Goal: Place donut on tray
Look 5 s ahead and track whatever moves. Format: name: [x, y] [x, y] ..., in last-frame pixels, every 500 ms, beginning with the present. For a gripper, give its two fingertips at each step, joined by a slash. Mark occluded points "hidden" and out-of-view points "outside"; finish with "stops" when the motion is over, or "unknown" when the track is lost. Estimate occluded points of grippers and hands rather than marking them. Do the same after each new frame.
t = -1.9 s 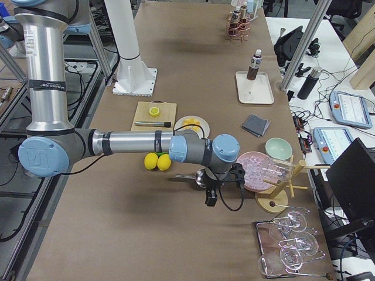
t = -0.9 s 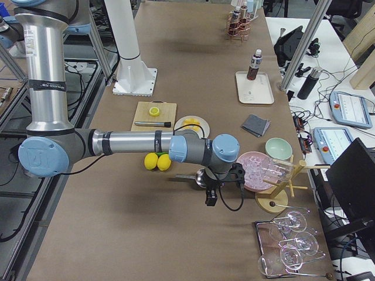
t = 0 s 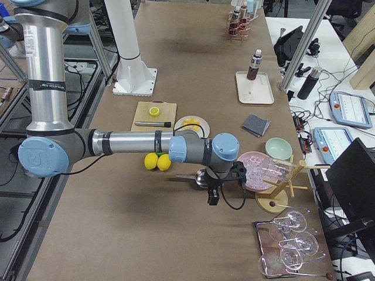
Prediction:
white plate: [192, 130] [192, 130] [192, 130] [192, 130] [192, 130] [192, 130] [192, 130] [192, 129] [193, 128] [198, 120] [207, 109]
black robot gripper: [213, 205]/[214, 201] [215, 201]/[215, 196] [216, 194]/[216, 190] [213, 169]/[214, 165] [210, 151]/[210, 147] [203, 151]/[204, 147] [196, 151]/[197, 147] [193, 149]/[194, 146] [193, 146]/[194, 144] [196, 137]/[197, 135] [205, 127]/[205, 125]

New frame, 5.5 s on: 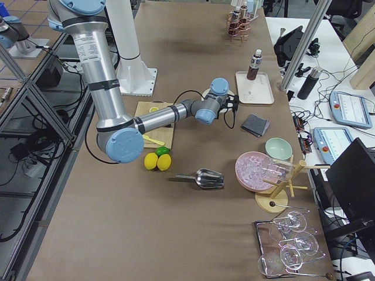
white plate: [219, 99] [231, 92] [246, 88] [253, 87] [255, 88] stops
black robot gripper: [216, 118]/[216, 116] [229, 110]/[229, 107] [241, 101]/[242, 99] [248, 97]/[249, 95] [251, 97]/[252, 95] [250, 98]/[252, 96] [251, 100]/[253, 97] [251, 102]/[252, 99] [251, 105]/[252, 102] [247, 119]/[248, 115] [237, 148]/[237, 144]

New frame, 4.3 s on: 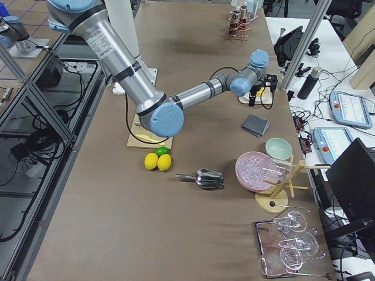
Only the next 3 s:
black robot gripper: [251, 107]/[252, 103] [241, 136]/[242, 132] [231, 165]/[231, 161] [221, 193]/[221, 188] [221, 195]/[221, 190] [221, 197]/[221, 192] [220, 199]/[221, 194]

